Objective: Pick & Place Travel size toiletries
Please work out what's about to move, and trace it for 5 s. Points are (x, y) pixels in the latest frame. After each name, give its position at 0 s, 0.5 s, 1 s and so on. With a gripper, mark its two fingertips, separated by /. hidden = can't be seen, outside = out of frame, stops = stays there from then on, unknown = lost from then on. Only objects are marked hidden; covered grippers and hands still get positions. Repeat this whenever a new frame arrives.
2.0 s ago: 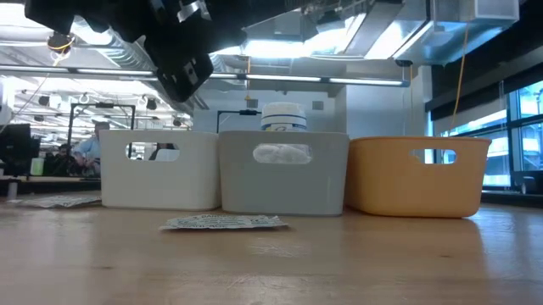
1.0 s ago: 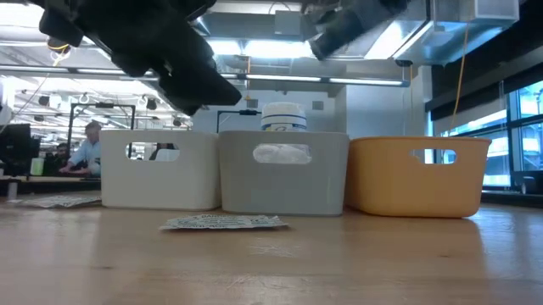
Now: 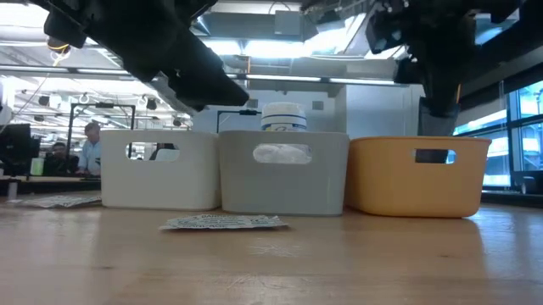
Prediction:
dark toiletry tube: (436, 141) (433, 157) (429, 164) stops
robot's left gripper: (244, 96)/(220, 68) (265, 88)/(268, 81) (227, 79)/(231, 78) (211, 111)/(212, 115) (207, 120)/(207, 125) (217, 139)/(216, 145) (222, 148)/(220, 153) (219, 156)/(218, 159) (219, 157)/(219, 157) (216, 129)/(216, 129) (200, 81)/(201, 81)
robot's right gripper: (435, 115)/(435, 115) (434, 132)/(433, 133) (393, 83)/(384, 93) (361, 68)/(358, 74) (345, 77)/(344, 84) (341, 79)/(340, 87) (339, 79)/(338, 88) (339, 80)/(338, 87) (338, 80)/(338, 87) (337, 75)/(336, 81) (324, 64)/(323, 68)

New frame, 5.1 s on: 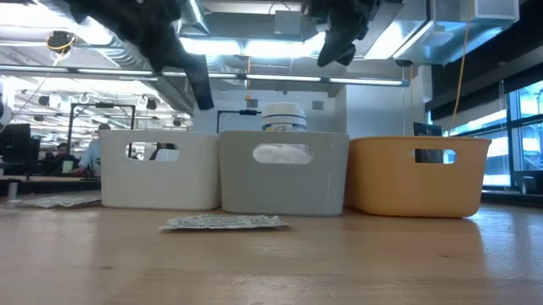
dark toiletry tube: (199, 80) (196, 70) (195, 79) (201, 84) (225, 57) (245, 37) (249, 33) (251, 30) (277, 41) (311, 69) (337, 103)
robot's left gripper: (197, 68)/(197, 68) (194, 51)/(194, 51) (195, 59)/(195, 59) (202, 63)/(201, 63) (217, 42)/(217, 42) (237, 17)/(237, 17) (240, 13)/(240, 13) (242, 8)/(242, 8) (241, 11)/(240, 7) (225, 52)/(224, 49) (224, 53)/(224, 50)
robot's right gripper: (321, 62)/(321, 65) (318, 45)/(317, 47) (299, 19)/(297, 23) (298, 16)/(296, 23) (277, 1)/(273, 16) (251, 8)/(251, 24) outside/(243, 12) outside/(239, 2) (248, 7)/(248, 8) (314, 46)/(314, 46) (341, 80)/(341, 80)

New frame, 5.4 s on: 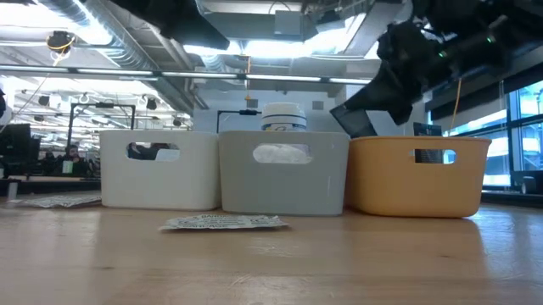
dark toiletry tube: (359, 130) (373, 147) hidden hidden hidden hidden hidden hidden hidden hidden hidden
white bandage packet: (58, 201) (58, 201) (58, 201) (58, 201) (58, 201) (58, 201) (58, 201) (51, 201) (8, 205) (0, 208) (0, 208)
robot's left gripper: (227, 48)/(227, 45) (233, 32)/(235, 28) (228, 44)/(229, 41) (195, 87)/(191, 81) (122, 107)/(114, 96) (89, 118)/(86, 113) (73, 175)/(71, 173) (39, 206)/(34, 209) outside outside (18, 58)/outside
robot's right gripper: (345, 106)/(345, 106) (365, 120)/(365, 120) (366, 121)/(366, 126) (350, 75)/(349, 84) (344, 74)/(343, 81) (345, 77)/(344, 83) (345, 76)/(344, 84) (345, 76)/(344, 82) (336, 34)/(334, 40) outside outside

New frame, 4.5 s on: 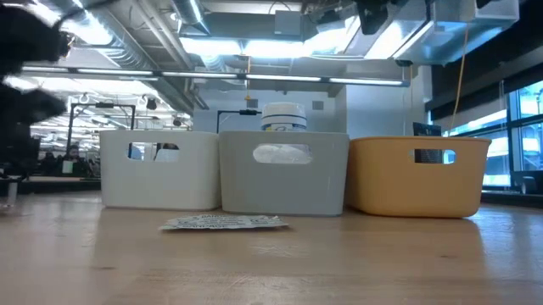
white bandage packet: (0, 208) (0, 208) (0, 208) (0, 208) (0, 208) (0, 208) (0, 206) (0, 204) (5, 185) (19, 148) (99, 103)
robot's left gripper: outside (18, 58)/outside outside outside outside outside outside outside outside (16, 136)/(16, 136) (116, 87)/(116, 87)
robot's right gripper: outside outside outside/(334, 4) (341, 15)/(338, 18) stops

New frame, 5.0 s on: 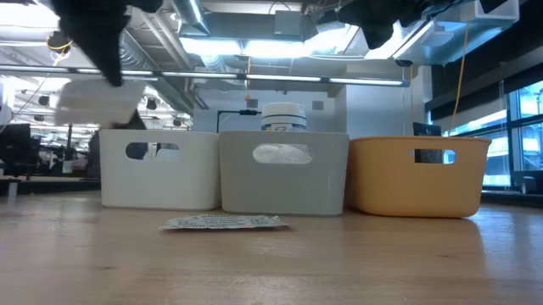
white bandage packet: (99, 103) (187, 97) hidden hidden hidden hidden hidden hidden hidden hidden hidden
white bandage packet: (224, 222) (224, 222) (224, 222) (224, 222) (224, 222) (224, 222) (224, 222) (224, 222) (206, 225) (175, 231) (144, 237)
robot's left gripper: (116, 87)/(116, 87) (195, 82)/(195, 82) (194, 144)/(194, 144) (183, 178)/(180, 180) (190, 140)/(182, 144) (228, 76)/(222, 71) (256, 112)/(250, 108) (249, 187)/(243, 192) (224, 219)/(215, 227) (153, 253)/(128, 263) (183, 129)/(164, 125)

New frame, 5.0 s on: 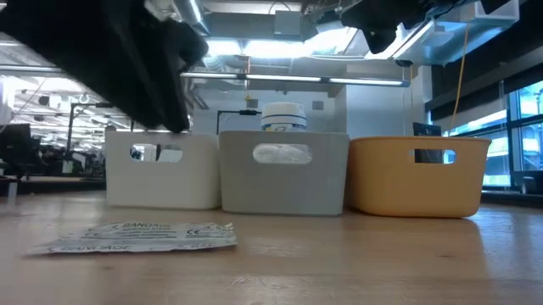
white bandage packet: (144, 237) (144, 237) (144, 237) (144, 235) (147, 235) (146, 233) (141, 230) (109, 251) stops
robot's left gripper: (183, 129)/(164, 125) (149, 119)/(111, 104) (178, 175)/(141, 176) (170, 207)/(136, 223) (155, 232)/(126, 251) (148, 239)/(129, 251) (147, 218)/(134, 224) (155, 167)/(148, 167) (148, 164)/(128, 164) (171, 169)/(134, 162) (156, 225)/(116, 229)

